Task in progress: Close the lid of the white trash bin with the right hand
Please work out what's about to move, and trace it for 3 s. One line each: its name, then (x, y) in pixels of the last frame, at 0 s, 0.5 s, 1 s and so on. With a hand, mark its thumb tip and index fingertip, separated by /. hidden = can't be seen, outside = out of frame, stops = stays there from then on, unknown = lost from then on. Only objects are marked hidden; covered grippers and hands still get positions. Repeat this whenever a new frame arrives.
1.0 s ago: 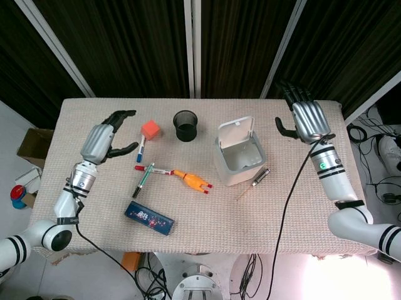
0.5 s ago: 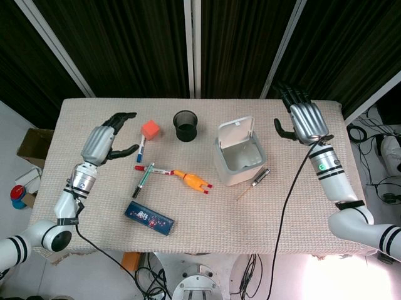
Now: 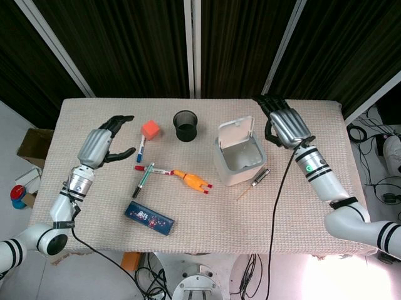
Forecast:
white trash bin lid: (236, 132) (236, 132) (236, 134) (239, 145) (240, 151) stops
left robot hand: (135, 149)/(133, 117) (127, 151)/(125, 118) (132, 157)/(131, 125) (135, 161)/(134, 129) (134, 163)/(133, 131) (134, 163)/(133, 131) (128, 166)/(125, 132)
right robot hand: (268, 124)/(254, 98) (252, 127)/(235, 101) (258, 139)/(240, 113) (262, 157)/(244, 131) (261, 166)/(243, 141) (261, 166)/(243, 141) (271, 164)/(253, 137)

